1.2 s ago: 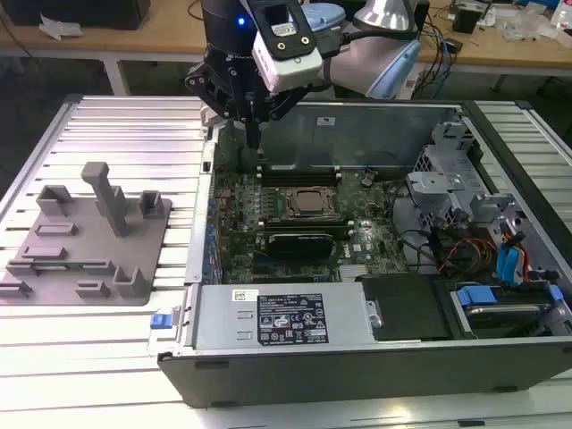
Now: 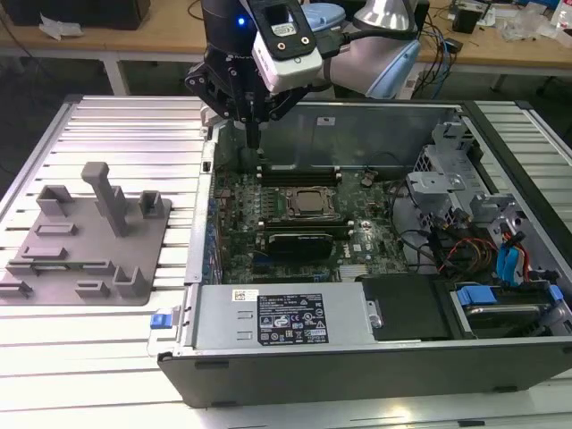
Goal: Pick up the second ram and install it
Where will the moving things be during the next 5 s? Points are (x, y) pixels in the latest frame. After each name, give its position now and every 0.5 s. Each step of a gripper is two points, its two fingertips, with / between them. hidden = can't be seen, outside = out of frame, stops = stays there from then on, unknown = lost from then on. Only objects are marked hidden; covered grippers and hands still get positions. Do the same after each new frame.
gripper: (252, 161)/(252, 161) (247, 161)/(247, 161) (236, 161)/(236, 161) (223, 161)/(223, 161) (211, 162)/(211, 162) (201, 162)/(201, 162) (193, 162)/(193, 162) (181, 163)/(181, 163) (166, 164)/(166, 164) (148, 166)/(148, 166) (135, 169)/(135, 169)

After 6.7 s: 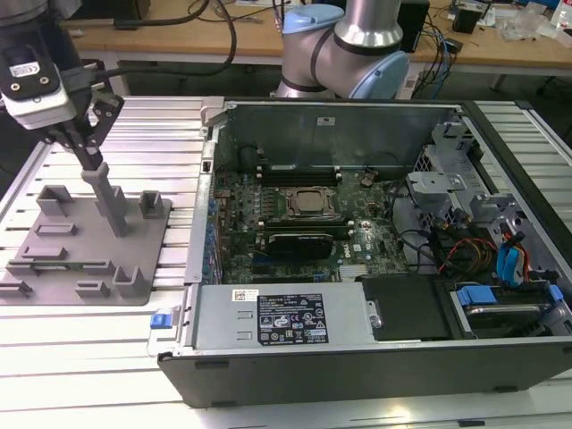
gripper: (97, 184)/(97, 184) (87, 190)/(87, 190) (79, 197)/(79, 197) (72, 204)/(72, 204) (65, 210)/(65, 210) (59, 216)/(59, 216) (51, 223)/(51, 223) (46, 228)/(46, 228) stops

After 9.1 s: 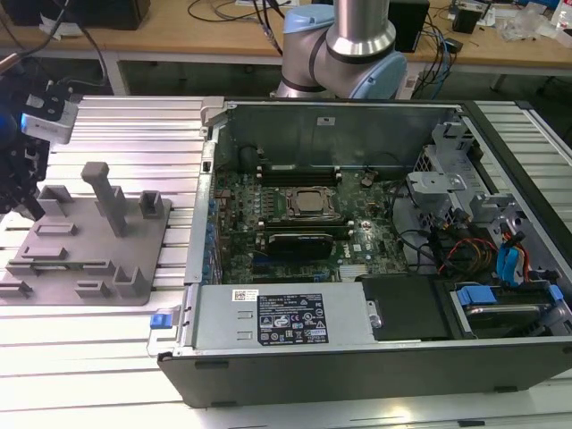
gripper: (40, 234)/(40, 234) (39, 235)/(39, 235) (39, 237)/(39, 237) (44, 240)/(44, 240) (42, 245)/(42, 245) (42, 247)/(42, 247) (40, 254)/(40, 254) (41, 259)/(41, 259) (42, 265)/(42, 265) (43, 270)/(43, 270) (43, 272)/(43, 272)

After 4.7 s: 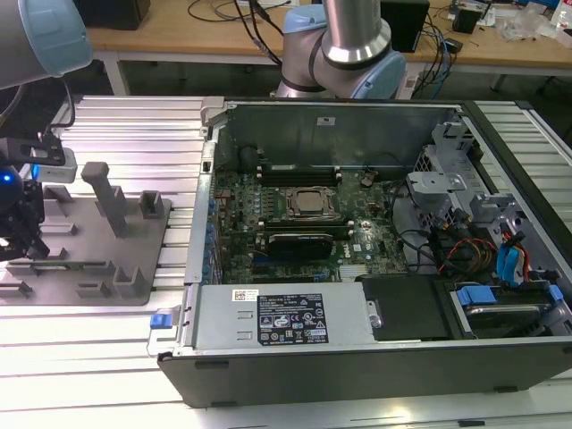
gripper: (43, 271)/(43, 271) (43, 272)/(43, 272) (46, 267)/(41, 277) (47, 264)/(40, 280) (50, 267)/(44, 282) (51, 270)/(46, 285) (52, 274)/(47, 289) (54, 274)/(48, 289) (55, 273)/(50, 288) stops

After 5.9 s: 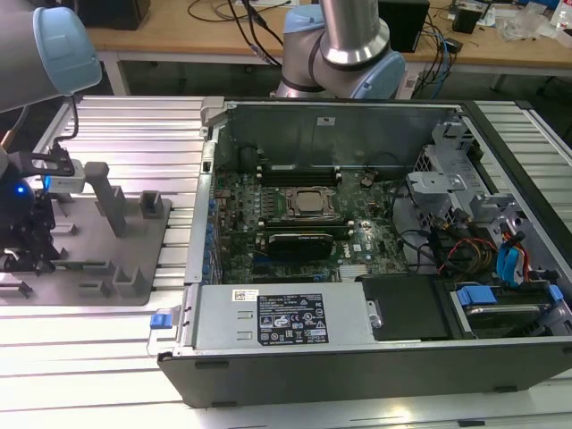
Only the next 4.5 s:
green RAM stick: (60, 265) (60, 265) (60, 265) (60, 265) (60, 265) (60, 265) (58, 261) (55, 257) (52, 253) (49, 248)
gripper: (54, 276)/(51, 285) (54, 276)/(51, 285) (55, 276)/(52, 285) (55, 275)/(51, 284) (54, 277)/(52, 281) (53, 279)/(53, 279) (53, 278)/(53, 278) (50, 274)/(50, 274) (47, 269)/(47, 269) (43, 263)/(43, 263)

